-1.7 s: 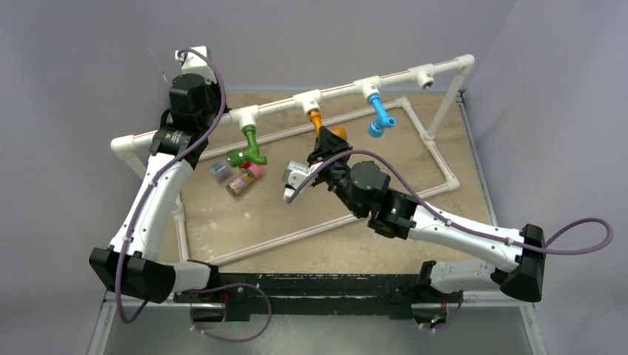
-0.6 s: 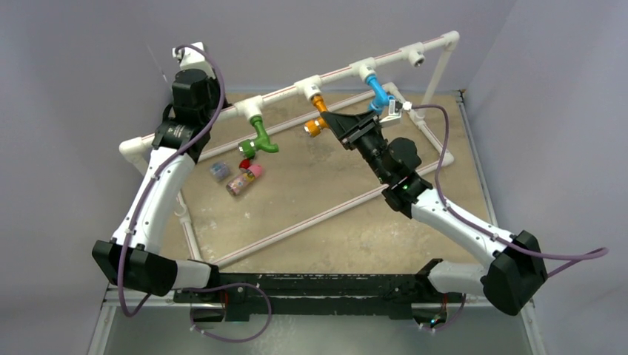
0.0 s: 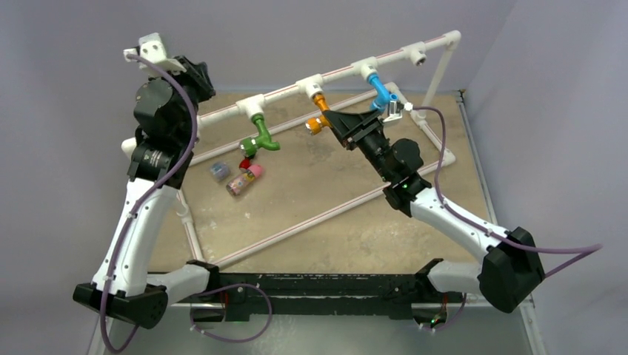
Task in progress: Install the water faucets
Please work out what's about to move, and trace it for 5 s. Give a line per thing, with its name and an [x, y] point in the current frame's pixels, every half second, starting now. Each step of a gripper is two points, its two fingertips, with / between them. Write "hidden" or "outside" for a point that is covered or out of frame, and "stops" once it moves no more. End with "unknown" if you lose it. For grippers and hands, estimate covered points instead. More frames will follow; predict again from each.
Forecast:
robot's left gripper: [197, 65]/[203, 63] [210, 70]/[216, 69] [236, 126]/[241, 128] [254, 187]/[257, 188] [256, 201]/[258, 202] stops
robot's right gripper: [326, 110]/[327, 115] [341, 108]/[354, 113] [348, 122]/[374, 97] [325, 143]/[339, 112] [325, 136]/[328, 115] [320, 121]/[321, 115] [322, 114]/[326, 110] [324, 110]/[329, 112] [319, 110]/[324, 120] [340, 120]/[363, 117] [350, 130]/[372, 102]

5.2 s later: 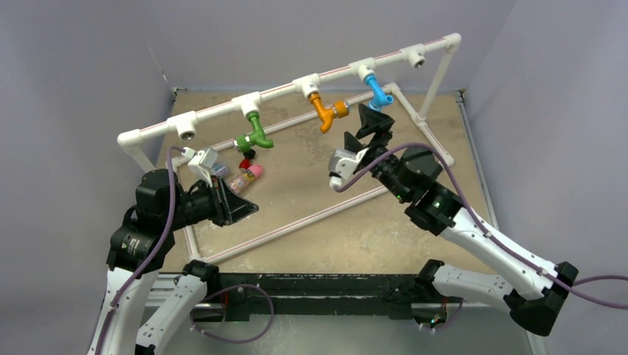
robot's right gripper: [344, 131]/[357, 105] [332, 127]/[336, 108] [325, 108]/[327, 102] [320, 115]/[327, 110] [313, 113]/[317, 115] [317, 110]/[316, 118] [338, 119]/[353, 123] [352, 125]/[379, 102] [332, 143]/[345, 113] [329, 129]/[334, 108] [326, 110]/[327, 106]

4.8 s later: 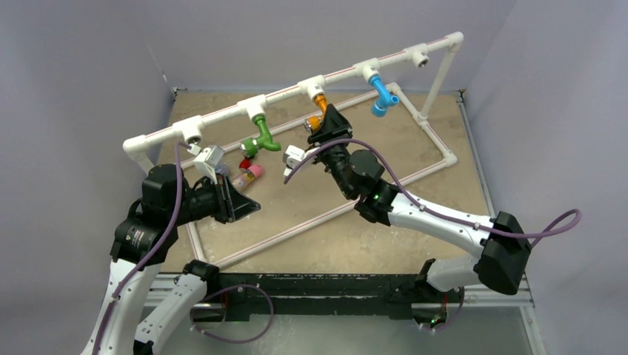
robot's right gripper: [324, 114]/[327, 106] [321, 110]/[328, 105] [317, 110]/[321, 112] [316, 111]/[317, 122] [338, 123]/[358, 122] [350, 130]/[377, 105] [341, 133]/[351, 109] [324, 118]/[329, 101] [326, 111]/[329, 107] stops

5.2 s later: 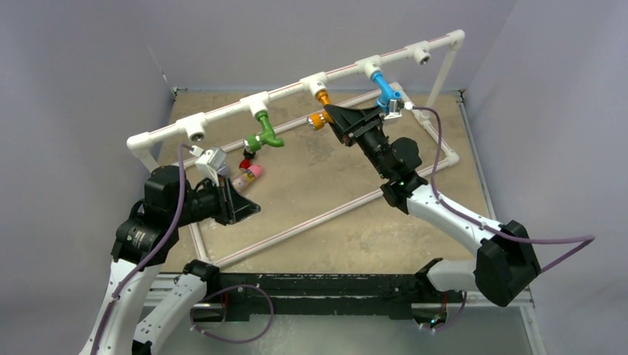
robot's right gripper: [326, 105]/[325, 110] [340, 109]/[352, 115] [354, 107]/[384, 90] [337, 139]/[353, 109] [330, 123]/[337, 103] [327, 111]/[329, 107] [324, 109]/[333, 107] [325, 106]/[326, 110] [332, 107]/[335, 120] [352, 106]/[378, 100] [349, 129]/[371, 100]

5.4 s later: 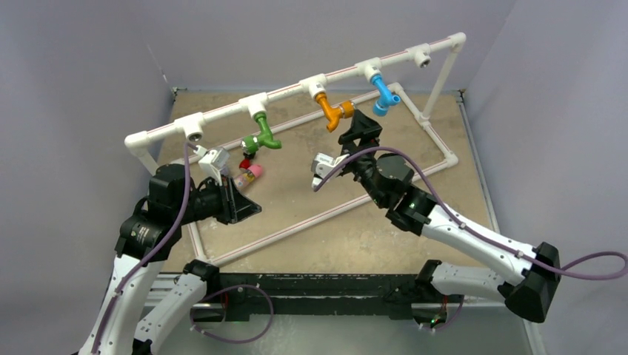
robot's right gripper: [345, 135]/[353, 111] [333, 113]/[336, 99] [332, 107]/[338, 101] [316, 113]/[325, 112] [315, 109]/[315, 114] [319, 109]/[326, 119] [346, 116]/[371, 111] [345, 130]/[368, 101] [338, 139]/[344, 112] [327, 122]/[329, 107] [326, 114]/[330, 108]

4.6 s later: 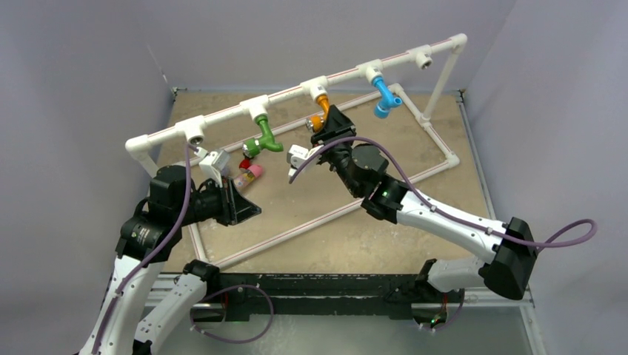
robot's right gripper: [327, 114]/[328, 107] [324, 115]/[330, 110] [321, 110]/[326, 111] [322, 111]/[323, 115] [341, 110]/[360, 110] [350, 125]/[374, 101] [343, 130]/[364, 105] [318, 124]/[337, 119] [324, 110]/[335, 113] [322, 112]/[326, 113] [322, 113]/[323, 117]

